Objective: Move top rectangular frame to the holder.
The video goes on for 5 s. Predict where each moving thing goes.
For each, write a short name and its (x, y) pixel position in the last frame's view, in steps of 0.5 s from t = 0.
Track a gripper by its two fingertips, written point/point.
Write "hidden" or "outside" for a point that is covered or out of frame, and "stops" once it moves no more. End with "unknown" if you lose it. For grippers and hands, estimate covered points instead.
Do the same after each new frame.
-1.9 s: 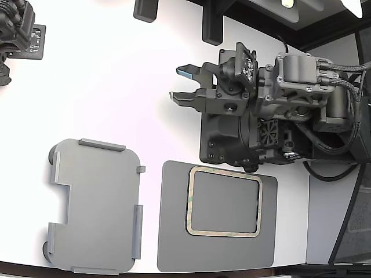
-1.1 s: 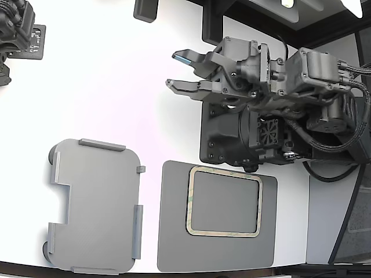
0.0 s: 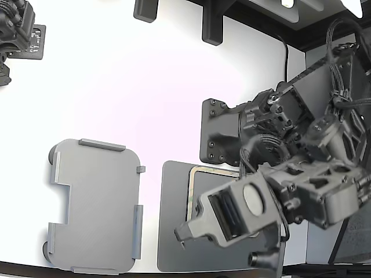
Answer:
right gripper: (182, 243)/(176, 233) (198, 256)/(211, 241) (222, 263)/(224, 273) (231, 252)/(233, 265) (240, 242)/(241, 256) (243, 235)/(243, 250) (241, 230)/(240, 245) (240, 226)/(239, 242) (239, 227)/(239, 239) (242, 232)/(242, 240) (237, 230)/(236, 234)

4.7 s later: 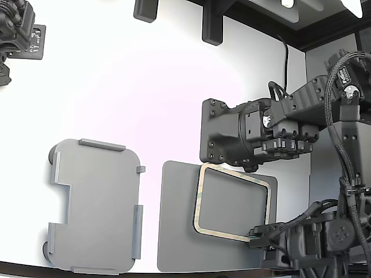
rectangular frame with tape backing: (233, 203) (223, 208) (213, 213) (201, 213) (193, 225) (186, 204) (157, 200) (124, 210) (108, 214) (102, 216) (103, 208)
right gripper: (246, 236)/(246, 243) (231, 225)/(230, 227) (215, 215)/(213, 211) (198, 195)/(196, 188) (188, 182)/(185, 180) (185, 151)/(184, 159) (163, 149)/(160, 156) (150, 179)/(148, 179) (140, 191)/(137, 190) (133, 193)/(131, 192) (136, 184)/(134, 184)

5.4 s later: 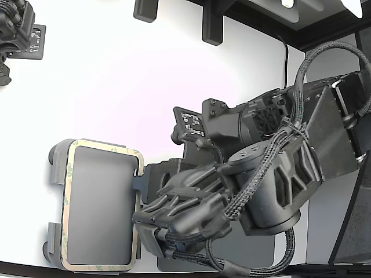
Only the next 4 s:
right gripper: (134, 183)/(132, 182) (132, 184)/(130, 184) (132, 185)/(129, 185) (131, 184)/(129, 184) (131, 182)/(128, 184) (131, 165)/(125, 171) (133, 125)/(123, 137) (165, 66)/(159, 86) (174, 70)/(171, 95)

